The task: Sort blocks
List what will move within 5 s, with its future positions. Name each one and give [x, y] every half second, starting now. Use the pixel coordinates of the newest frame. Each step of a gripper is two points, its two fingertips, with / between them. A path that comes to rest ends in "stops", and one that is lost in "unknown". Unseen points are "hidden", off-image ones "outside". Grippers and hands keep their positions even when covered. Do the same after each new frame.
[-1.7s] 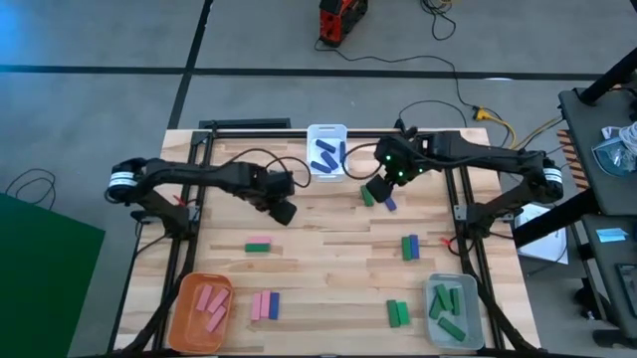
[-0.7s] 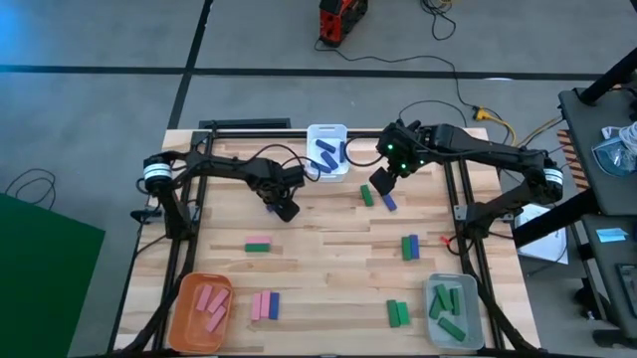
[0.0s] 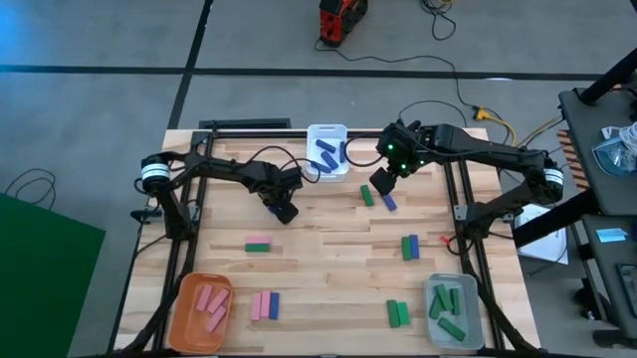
blue block: [276, 205] hidden [298, 179] [308, 164] [321, 146] [325, 143] [322, 150] [320, 158] stops
left gripper: [275, 200]/[281, 208] [274, 199]/[279, 206] [290, 180]/[295, 187] [305, 161]/[311, 167] [317, 142]/[325, 148] [319, 137]/[329, 143] [315, 139]/[327, 147] [310, 142]/[325, 151] [289, 159]/[306, 169] [266, 185]/[284, 193] [247, 215]/[263, 225]
right gripper: [384, 172]/[396, 185] [384, 172]/[396, 185] [384, 173]/[396, 186] [389, 171]/[401, 184] [396, 169]/[408, 182] [397, 168]/[409, 181] [396, 169]/[408, 182] [395, 169]/[407, 183] [395, 169]/[407, 183] [394, 169]/[406, 183] [379, 180]/[385, 196]

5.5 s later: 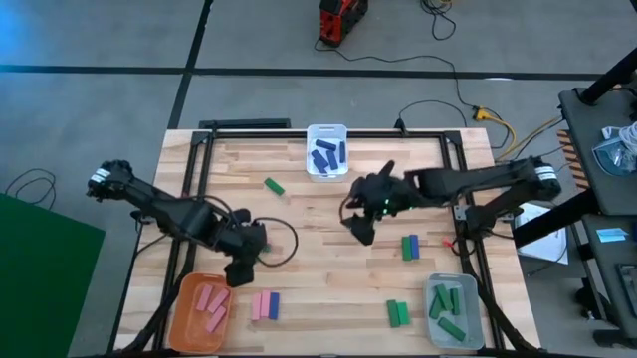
left gripper: [243, 247]/[251, 263] [252, 270]/[256, 289] [264, 289]/[265, 311] [258, 294]/[258, 317] stops
right gripper: [347, 204]/[342, 223] [353, 214]/[347, 231] [362, 218]/[357, 235] [365, 222]/[360, 240] [365, 222]/[360, 239] [364, 220]/[359, 237] [364, 218]/[358, 234] stops

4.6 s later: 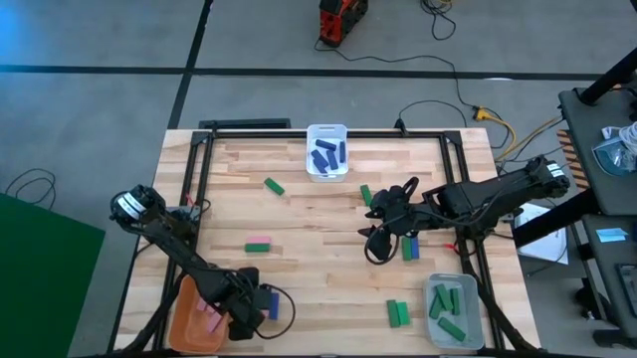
left gripper: [255, 293]/[255, 319] [255, 293]/[255, 320] [256, 293]/[255, 321] [256, 293]/[255, 321] [256, 293]/[255, 320] [253, 293]/[252, 319] [236, 296]/[233, 322] [216, 303]/[211, 329] [213, 303]/[206, 331] [228, 283]/[226, 312] [253, 254]/[260, 279]

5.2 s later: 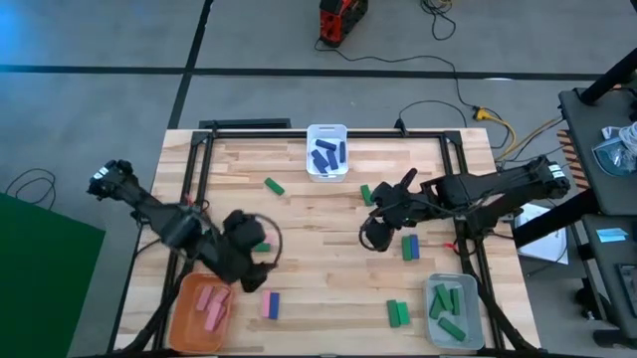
left gripper: [263, 242]/[274, 266] [311, 242]/[310, 268] [307, 224]/[310, 244] [278, 206]/[289, 217] [264, 199]/[280, 209] stops
right gripper: [371, 211]/[364, 228] [374, 186]/[382, 200] [362, 187]/[377, 188] [359, 193]/[375, 190] [358, 196]/[375, 192] [359, 197]/[374, 192] [361, 197]/[371, 192] [362, 198]/[370, 195] [381, 219]/[389, 216] [413, 271]/[421, 270] [430, 291]/[438, 292]

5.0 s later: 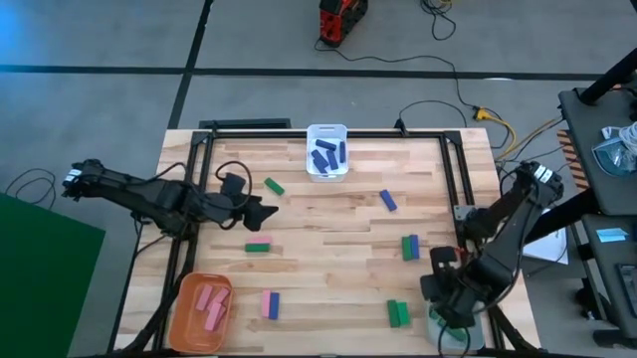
left gripper: [264, 198]/[280, 209] [269, 202]/[285, 213] [269, 202]/[285, 213] [269, 202]/[285, 212] [269, 202]/[285, 212] [269, 202]/[285, 212] [256, 199]/[274, 211] [254, 191]/[268, 209] [270, 179]/[268, 198] [276, 177]/[269, 195] [277, 179]/[271, 194]
right gripper: [430, 291]/[438, 292] [435, 295]/[443, 296] [433, 296]/[441, 297] [430, 295]/[443, 297] [429, 294]/[445, 297] [411, 276]/[428, 281] [381, 233]/[387, 251] [365, 209]/[362, 230] [362, 206]/[357, 226] stops

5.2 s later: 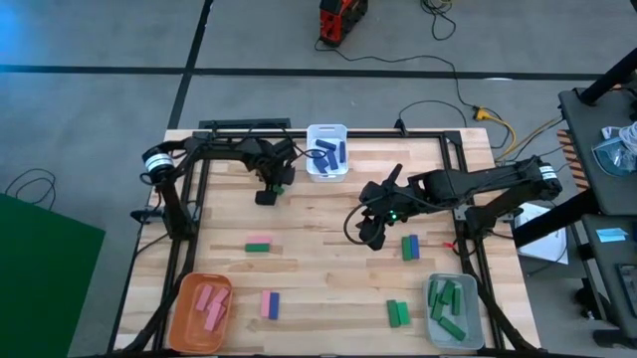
green block: [274, 186] [274, 187] [273, 185] [288, 208] [307, 226] [326, 242] [331, 244] [331, 244] hidden hidden hidden
left gripper: [277, 179]/[272, 194] [275, 183]/[273, 191] [274, 181]/[272, 189] [287, 204]/[289, 212] [304, 222]/[308, 231] [323, 238]/[327, 247] [327, 240]/[332, 250] [327, 240]/[332, 250] [318, 227]/[328, 235] [305, 210]/[322, 217] [298, 202]/[317, 207]
right gripper: [362, 206]/[357, 226] [362, 206]/[357, 226] [361, 206]/[356, 226] [345, 209]/[345, 228] [337, 217]/[340, 236] [335, 228]/[340, 247] [335, 233]/[339, 249] [335, 237]/[338, 248] [367, 251]/[370, 260] [407, 267]/[410, 275] [429, 280]/[433, 288]

